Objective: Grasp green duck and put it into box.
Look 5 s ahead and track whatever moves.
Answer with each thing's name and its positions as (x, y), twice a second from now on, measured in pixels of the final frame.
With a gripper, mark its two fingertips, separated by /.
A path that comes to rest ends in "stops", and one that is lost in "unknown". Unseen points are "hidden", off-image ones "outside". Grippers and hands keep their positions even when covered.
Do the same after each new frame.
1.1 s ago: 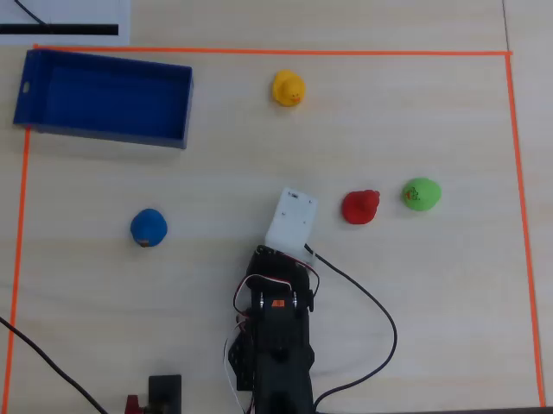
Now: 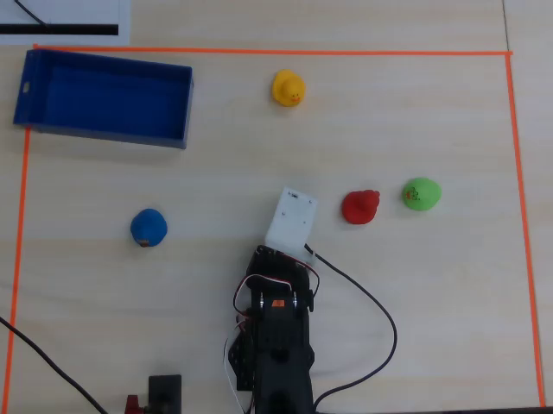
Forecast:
black robot gripper: (278, 257)/(287, 260) (278, 257)/(287, 260) (288, 251)/(297, 254) (367, 129)/(414, 176) (411, 145)/(440, 198) (397, 166)/(430, 206) (403, 167)/(432, 206) (413, 183)/(432, 205) (385, 172)/(399, 189) (230, 126)/(251, 136) (142, 124)/(165, 129)

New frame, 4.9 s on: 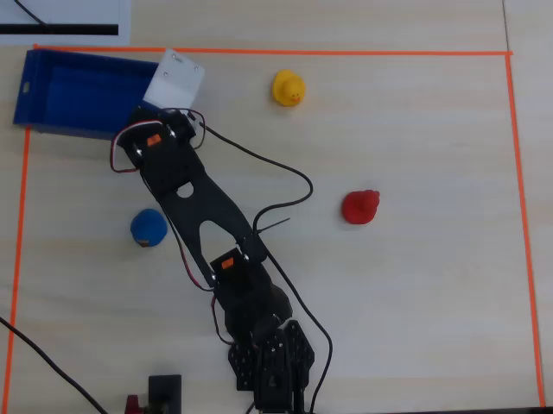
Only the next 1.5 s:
black robot gripper: (147, 129)/(169, 134) (122, 107)/(150, 115) (114, 97)/(164, 114) (184, 102)/(226, 122)

